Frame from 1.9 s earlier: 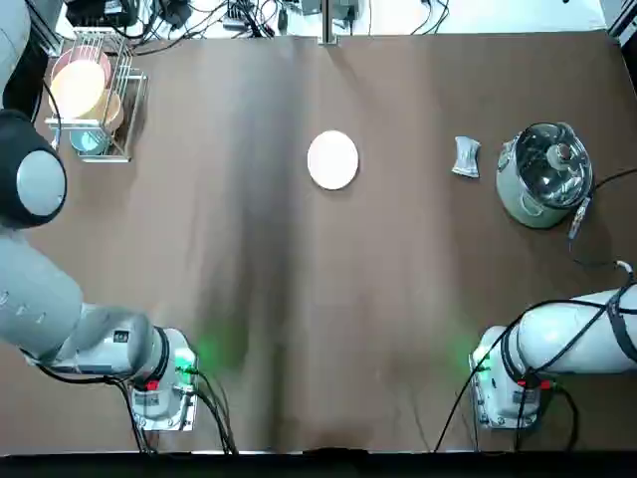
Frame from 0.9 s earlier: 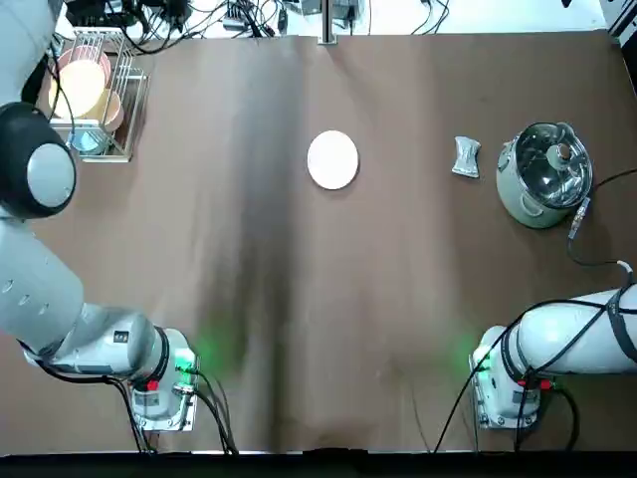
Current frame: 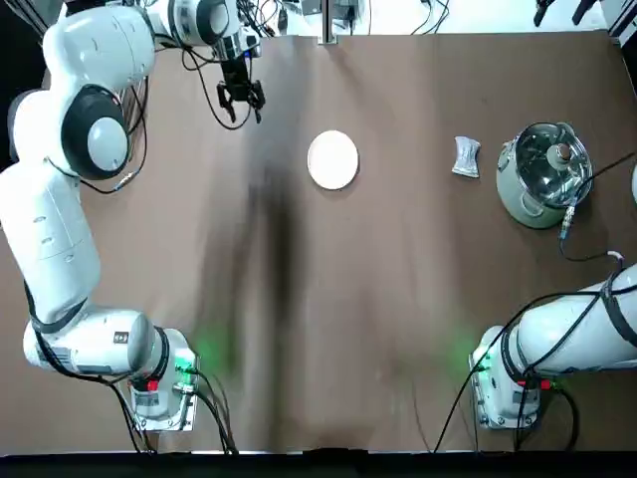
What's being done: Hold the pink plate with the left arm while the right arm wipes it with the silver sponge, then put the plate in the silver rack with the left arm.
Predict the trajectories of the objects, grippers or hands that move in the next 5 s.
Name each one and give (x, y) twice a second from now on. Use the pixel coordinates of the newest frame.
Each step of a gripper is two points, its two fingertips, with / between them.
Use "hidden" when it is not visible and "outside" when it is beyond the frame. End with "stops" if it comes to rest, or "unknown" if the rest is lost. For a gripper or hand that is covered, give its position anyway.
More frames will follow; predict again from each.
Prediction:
silver sponge: (466, 157) (466, 157) (466, 157) (466, 157) (466, 157) (466, 157) (466, 157) (466, 158) (465, 158) (451, 145) (418, 130)
left gripper: (234, 122)/(259, 122) (269, 138)/(292, 135) (290, 153)/(311, 146) (298, 157)/(315, 151) (305, 157)/(316, 154) stops
right gripper: (536, 26)/(575, 25) (512, 52)/(547, 51) (491, 65)/(522, 66) (480, 86)/(508, 89) (470, 110)/(497, 116) (463, 136)/(487, 142) (459, 146)/(477, 152) (459, 152)/(475, 157) (461, 156)/(471, 160) (448, 141)/(454, 144) (416, 125)/(421, 128)

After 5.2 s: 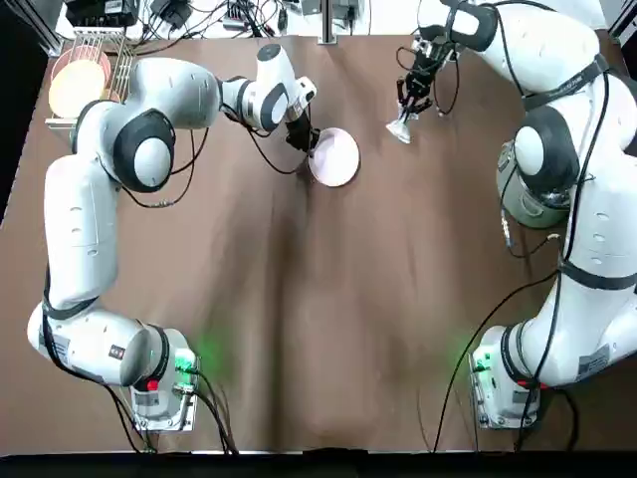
silver sponge: (401, 125) (369, 135) (342, 145) (335, 154) (330, 157) (326, 162) (331, 165) (337, 161) (333, 152) (324, 156) (327, 163)
right gripper: (400, 119)/(405, 122) (368, 130)/(373, 133) (341, 138)/(346, 141) (335, 148)/(340, 151) (330, 153)/(335, 156) (325, 158)/(330, 161) (329, 162)/(334, 165) (335, 157)/(340, 160) (331, 148)/(336, 151) (323, 153)/(328, 156) (325, 163)/(330, 166)

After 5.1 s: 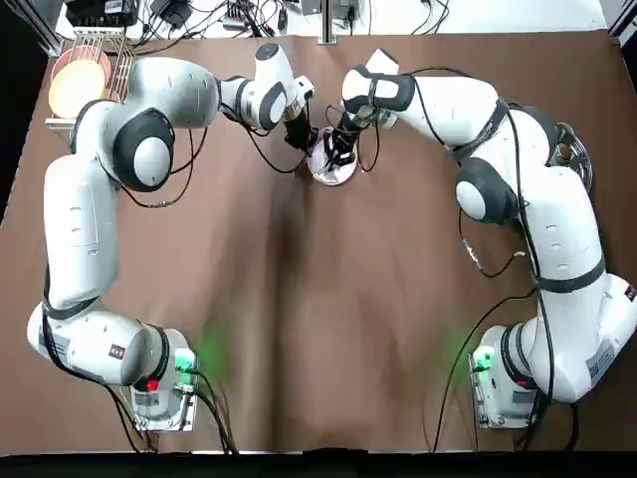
pink plate: (332, 156) (332, 156) (332, 156) (332, 156) (332, 156) (332, 156) (332, 156) (331, 152) (309, 133) (267, 97) (203, 67)
silver sponge: (327, 165) (336, 166) (332, 164) (326, 161) (324, 162) (334, 166) (369, 149) (420, 145) (448, 155) (458, 162) (458, 163)
left gripper: (309, 157)/(312, 156) (309, 157)/(312, 156) (309, 157)/(312, 156) (309, 157)/(312, 156) (309, 157)/(312, 156) (309, 157)/(312, 156) (309, 157)/(312, 156) (307, 153)/(310, 152) (283, 132)/(287, 131) (239, 97)/(243, 95) (173, 70)/(177, 68)
right gripper: (325, 165)/(330, 168) (332, 164)/(337, 167) (328, 162)/(333, 165) (324, 159)/(329, 162) (322, 161)/(327, 164) (332, 163)/(337, 166) (367, 144)/(372, 147) (418, 140)/(424, 143) (445, 153)/(451, 155) (454, 160)/(463, 162) (448, 138)/(469, 140)

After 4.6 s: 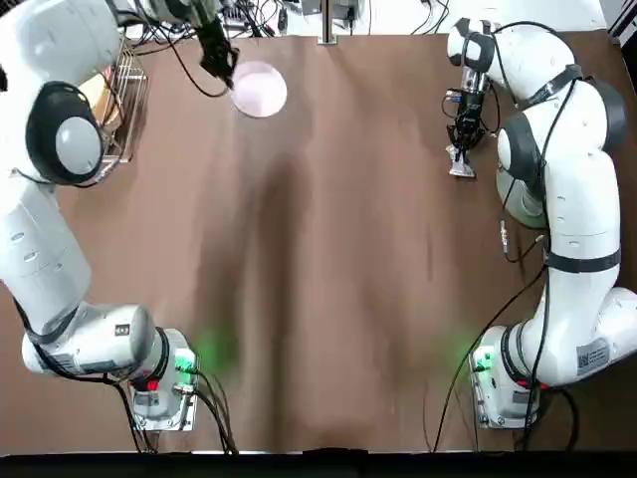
pink plate: (258, 89) (189, 62) (128, 62) (84, 64) (63, 67) (54, 70) (53, 74) (57, 77) (65, 82) (77, 87) (77, 87)
left gripper: (229, 89)/(233, 87) (159, 65)/(163, 63) (97, 64)/(101, 62) (52, 66)/(55, 63) (31, 72)/(34, 69) (23, 78)/(26, 75) (22, 82)/(25, 79) (26, 85)/(29, 82) (32, 89)/(35, 84) (36, 90)/(41, 71) (52, 58)/(67, 53)
right gripper: (456, 160)/(465, 162) (447, 132)/(469, 134) (477, 65)/(505, 70) (507, 17)/(539, 21) (531, 9)/(566, 11) (546, 7)/(583, 9) (550, 1)/(588, 2) (552, 4)/(591, 3) (552, 13)/(591, 10) (549, 18)/(589, 15) (547, 16)/(587, 13)

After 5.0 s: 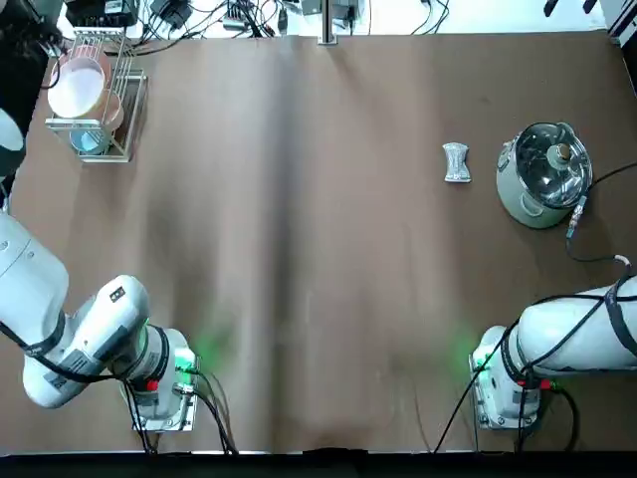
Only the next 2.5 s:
left gripper: (52, 58)/(67, 53) (74, 36)/(97, 33) (90, 19)/(119, 19) (89, 18)/(121, 18) (88, 18)/(120, 18) (90, 21)/(124, 22)

